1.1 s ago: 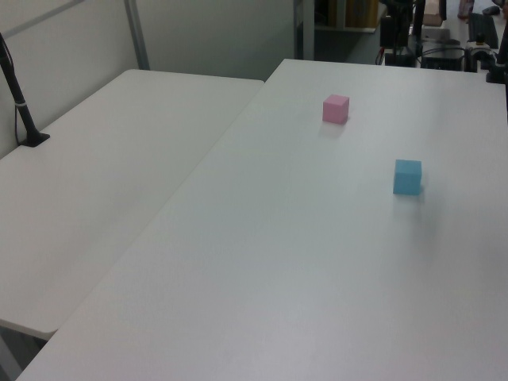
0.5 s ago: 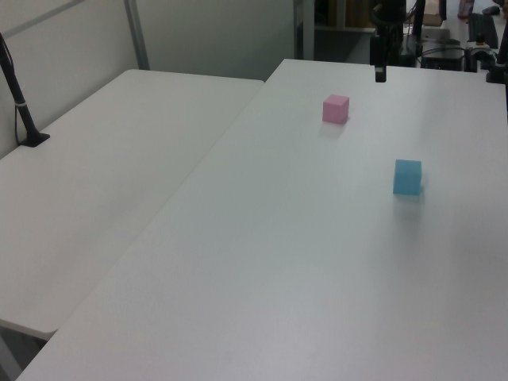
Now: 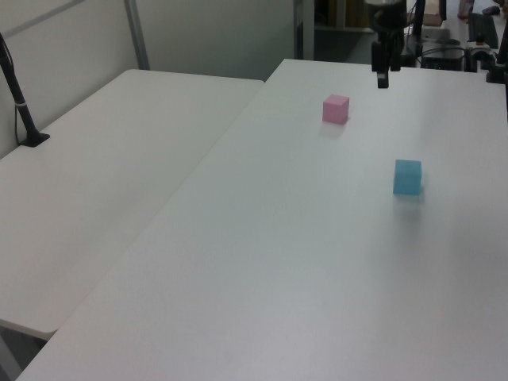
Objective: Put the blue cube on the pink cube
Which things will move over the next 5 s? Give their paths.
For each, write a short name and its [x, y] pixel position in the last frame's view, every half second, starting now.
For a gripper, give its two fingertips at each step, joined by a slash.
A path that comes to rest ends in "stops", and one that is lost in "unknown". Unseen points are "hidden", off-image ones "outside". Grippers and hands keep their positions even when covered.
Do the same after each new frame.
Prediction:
blue cube: [407, 177] [407, 177] [407, 177] [405, 171] [398, 155] [373, 92] [347, 87] [340, 85] [340, 92] stops
gripper: [394, 69]/[383, 85] [398, 117]/[392, 137] [407, 148]/[409, 169] [403, 165]/[406, 185] [396, 151]/[399, 164] [372, 80]/[370, 90] [344, 81]/[339, 91] [343, 77]/[337, 87] [343, 84]/[336, 94] [346, 78]/[333, 93] [343, 64]/[328, 78]

